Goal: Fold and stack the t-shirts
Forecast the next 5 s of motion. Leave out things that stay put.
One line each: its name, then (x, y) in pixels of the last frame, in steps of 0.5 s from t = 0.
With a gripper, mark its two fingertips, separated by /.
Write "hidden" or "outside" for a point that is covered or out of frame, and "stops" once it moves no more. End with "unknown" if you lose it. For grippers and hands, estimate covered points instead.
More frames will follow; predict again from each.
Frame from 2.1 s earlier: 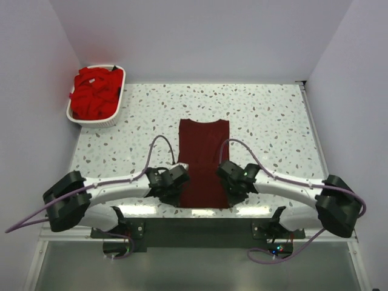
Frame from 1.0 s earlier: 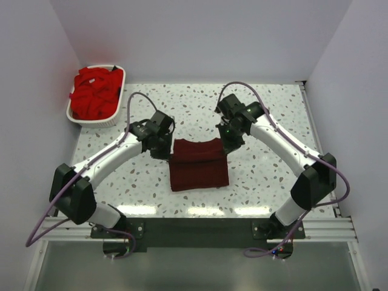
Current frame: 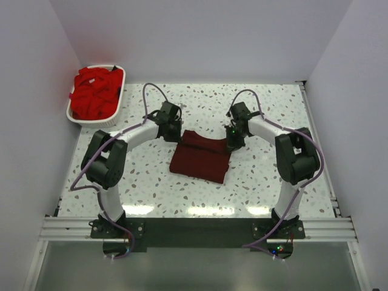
dark maroon t-shirt: (201, 157) (201, 156) (202, 155) (204, 155) (207, 155) (208, 152) (210, 148) stops
robot's left gripper: (180, 141)/(180, 141) (186, 135)/(186, 135) (187, 137)/(187, 137) (188, 137)/(189, 137) (177, 125)/(191, 125) (197, 142)/(200, 142) (197, 133)/(200, 133) (197, 131)/(200, 131) (195, 129)/(198, 128) (192, 134)/(196, 133) (188, 153)/(190, 152)
robot's right gripper: (227, 152)/(227, 152) (228, 153)/(228, 153) (229, 152)/(229, 152) (236, 152)/(236, 152) (231, 140)/(242, 141) (222, 150)/(229, 151) (228, 136)/(232, 139) (226, 126)/(228, 128) (227, 126)/(229, 129) (228, 135)/(229, 137) (231, 141)/(233, 144)

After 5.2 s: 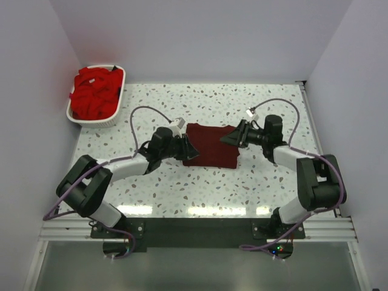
dark maroon t-shirt: (211, 146) (212, 147) (211, 147) (212, 146) (217, 142) (218, 141) (218, 141) (217, 141) (212, 140) (192, 142) (178, 144)
robot's left gripper: (195, 153)/(198, 152) (194, 164)/(195, 163) (188, 139)/(190, 138) (188, 130)/(190, 130) (183, 130)/(186, 128) (169, 122)/(178, 119) (133, 124)/(149, 121) (131, 132)/(147, 130) (133, 134)/(150, 132) (135, 136)/(152, 135) (155, 141)/(171, 144)
robot's right gripper: (220, 140)/(222, 142) (224, 166)/(225, 169) (225, 133)/(227, 135) (224, 129)/(226, 131) (233, 121)/(235, 126) (234, 139)/(238, 143) (235, 142)/(245, 144) (236, 150)/(245, 151) (234, 150)/(234, 150) (201, 155)/(202, 155) (201, 148)/(213, 147)

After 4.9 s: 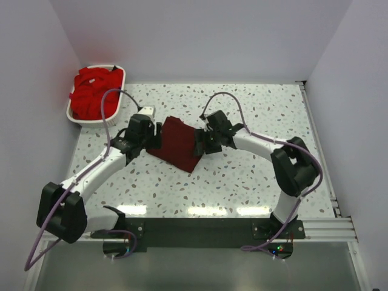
dark maroon t-shirt: (178, 144) (178, 144) (179, 144) (164, 140) (135, 143) (119, 147) (116, 153) (125, 159) (125, 159) (110, 154) (100, 153)
robot's left gripper: (144, 139)/(160, 140) (192, 147)/(201, 153) (199, 155)/(201, 156) (187, 149)/(187, 149) (153, 149)/(153, 149) (134, 154)/(134, 154) (140, 163)/(141, 163) (146, 154)/(159, 151) (124, 160)/(138, 155) (105, 157)/(120, 150) (91, 155)/(107, 148)
robot's right gripper: (195, 154)/(206, 152) (239, 149)/(257, 153) (243, 156)/(261, 160) (240, 157)/(257, 160) (238, 157)/(255, 160) (235, 158)/(252, 161) (235, 159)/(251, 161) (235, 159)/(251, 161) (234, 160)/(250, 162) stops

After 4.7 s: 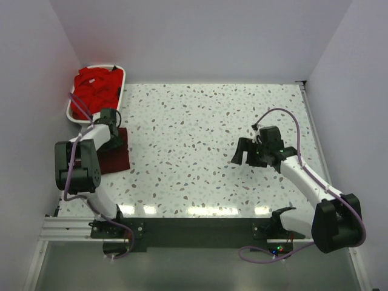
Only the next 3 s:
dark maroon t-shirt: (104, 152) (98, 154) (97, 154) (94, 154) (91, 155) stops
robot's left gripper: (96, 155)/(112, 148) (97, 152)/(113, 146) (120, 163)/(127, 161) (113, 171)/(115, 170) (99, 176)/(115, 167) (87, 146)/(107, 131) (58, 159)/(79, 139)
robot's right gripper: (232, 161)/(248, 163) (232, 161)/(248, 163) (232, 163)/(247, 165) (230, 163)/(246, 165) (230, 163)/(245, 165) (251, 138)/(272, 140) (289, 145)/(315, 149)

